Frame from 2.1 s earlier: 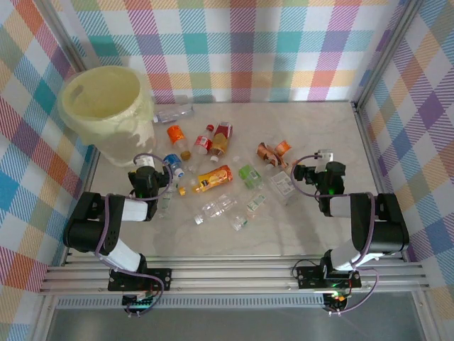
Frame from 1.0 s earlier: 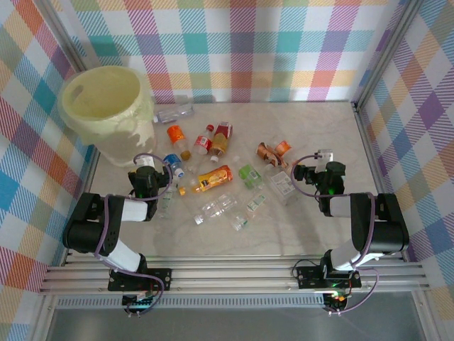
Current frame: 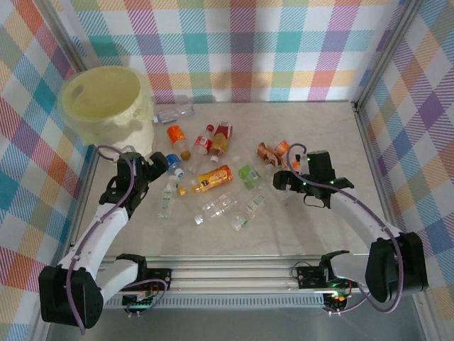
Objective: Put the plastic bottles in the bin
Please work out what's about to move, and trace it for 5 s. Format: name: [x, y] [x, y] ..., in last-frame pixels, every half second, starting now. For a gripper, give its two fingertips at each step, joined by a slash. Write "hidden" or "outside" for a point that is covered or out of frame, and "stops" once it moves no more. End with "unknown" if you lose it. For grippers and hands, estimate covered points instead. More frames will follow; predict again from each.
clear bottle with white label: [282, 185] [282, 185] [282, 184] [279, 180] [266, 172] [248, 168] [240, 164] [231, 160] [176, 139] [120, 102] [104, 87]
robot's left gripper: [139, 173]/[159, 158] [146, 176]/[165, 161] [147, 176]/[166, 161] [156, 172]/[174, 158] [205, 161]/[222, 152] [232, 158]/[248, 152] [237, 155]/[248, 152] [229, 151]/[240, 147] [156, 128]/[169, 121] [89, 87]/[103, 77] [85, 81]/[95, 71]
robot's right gripper: [277, 179]/[299, 181] [276, 188]/[299, 183] [277, 196]/[299, 189] [279, 193]/[297, 187] [260, 177]/[277, 171] [243, 173]/[258, 166] [241, 176]/[254, 168] [245, 171]/[264, 160] [263, 158]/[287, 150] [263, 152]/[288, 146] [261, 151]/[286, 144]

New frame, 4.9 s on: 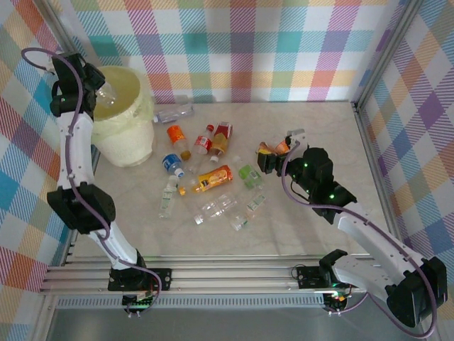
clear bottle with white label: [100, 87] [119, 87] [125, 93] hidden hidden hidden hidden hidden hidden hidden hidden
clear bottle with green print: [168, 197] [168, 197] [168, 197] [168, 197] [168, 197] [168, 197] [168, 197] [168, 197] [168, 197] [170, 182] [172, 164]
robot's left gripper: [80, 84]/[91, 73] [109, 85]/[115, 74] [115, 93]/[121, 81] [112, 99]/[123, 80] [98, 91]/[112, 69] [125, 120]/[149, 103] [142, 183]/[169, 175] [152, 200]/[178, 197] [158, 205]/[178, 203] [159, 203]/[173, 202] [157, 186]/[170, 183]
robot's right gripper: [261, 150]/[286, 143] [259, 154]/[283, 146] [258, 156]/[282, 148] [260, 158]/[285, 151] [266, 161]/[291, 157] [270, 170]/[295, 172] [270, 167]/[295, 170] [270, 166]/[295, 169] [271, 168]/[296, 170] [262, 171]/[286, 168] [248, 170]/[268, 160]

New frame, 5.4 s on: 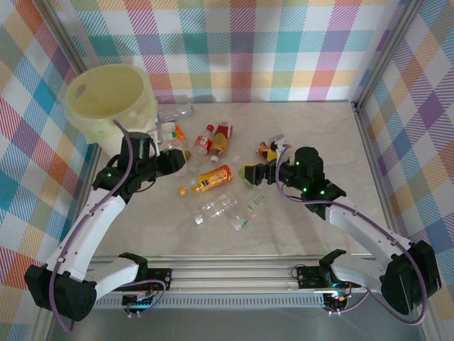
clear bottle with green print: [175, 150] [169, 97] hidden hidden hidden hidden hidden hidden hidden hidden hidden
robot's left gripper: [170, 161]/[182, 157] [169, 107]/[183, 104] [127, 75]/[141, 69] [101, 82]/[115, 76] [113, 103]/[125, 97] [113, 107]/[129, 97] [110, 108]/[130, 94] [108, 97]/[128, 79] [149, 107]/[168, 93] [167, 123]/[185, 109] [165, 123]/[183, 109]
robot's right gripper: [244, 165]/[262, 154] [241, 158]/[259, 146] [245, 155]/[264, 143] [247, 156]/[267, 145] [247, 158]/[267, 148] [250, 157]/[272, 148] [259, 153]/[283, 148] [271, 157]/[294, 156] [288, 150]/[308, 149] [285, 156]/[301, 151] [282, 161]/[294, 155]

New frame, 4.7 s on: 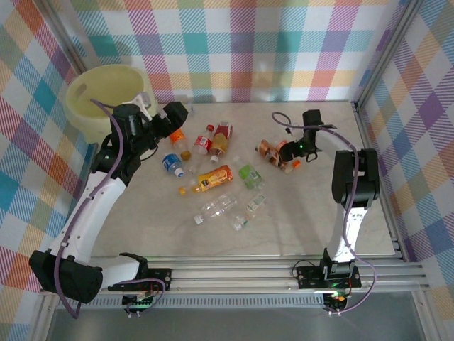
bottle with orange label and cap: [285, 151] [284, 150] [288, 148] [286, 146] [271, 147] [257, 149] [249, 149] [233, 147] [202, 138] [180, 124] hidden
brown coffee bottle: [272, 156] [262, 155] stops
robot's left gripper: [166, 122]/[184, 108] [165, 124]/[184, 110] [180, 128]/[199, 117] [211, 138]/[230, 130] [244, 140]/[260, 138] [249, 137]/[264, 136] [252, 135]/[261, 134] [231, 132]/[243, 130] [191, 129]/[207, 127] [139, 97]/[158, 96] [91, 65]/[110, 61]
robot's right gripper: [284, 156]/[299, 151] [283, 160]/[293, 155] [285, 159]/[296, 155] [280, 155]/[290, 153] [261, 157]/[267, 154] [249, 162]/[251, 158] [246, 162]/[251, 156] [252, 153]/[267, 146] [264, 148]/[285, 144] [269, 143]/[292, 139] [272, 142]/[295, 138]

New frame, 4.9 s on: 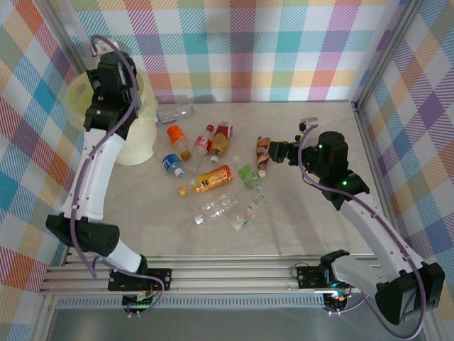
robot's left gripper: [95, 70]/[115, 66] [78, 64]/[96, 62] [67, 88]/[83, 85] [71, 100]/[90, 96] [74, 98]/[100, 88] [101, 89]/[126, 74] [161, 125]/[185, 121] [203, 178]/[224, 190] [213, 196]/[228, 210] [218, 198]/[228, 208] [218, 192]/[228, 200]
robot's right gripper: [271, 142]/[295, 137] [272, 142]/[296, 139] [271, 145]/[295, 141] [274, 145]/[298, 142] [275, 147]/[299, 145] [277, 152]/[301, 152] [282, 156]/[306, 160] [279, 158]/[302, 163] [276, 160]/[299, 163] [274, 162]/[296, 165] [268, 167]/[289, 168]

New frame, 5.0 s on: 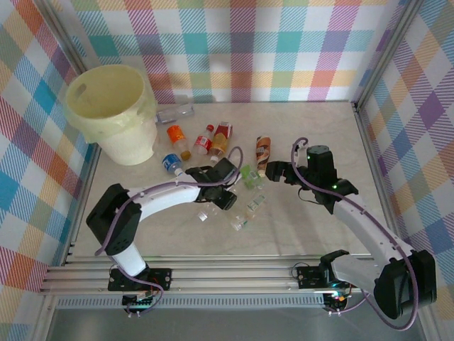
clear unlabelled bottle with white cap: [219, 202] [209, 179] [182, 149] [149, 108] [121, 82] [107, 84] hidden hidden hidden hidden hidden
robot's left gripper: [218, 191]/[228, 200] [206, 168]/[219, 172] [175, 140]/[189, 138] [134, 103]/[148, 96] [99, 67]/[113, 58] [88, 77]/[100, 69] [95, 99]/[106, 91] [94, 107]/[110, 94] [98, 99]/[118, 81] [118, 91]/[138, 73] [136, 103]/[153, 88]
robot's right gripper: [268, 167]/[289, 168] [251, 174]/[268, 169] [234, 168]/[250, 158] [235, 160]/[252, 148] [237, 159]/[255, 147] [239, 161]/[258, 149] [241, 162]/[261, 151] [247, 158]/[269, 151] [258, 163]/[282, 163] [264, 168]/[287, 173] [266, 170]/[286, 174]

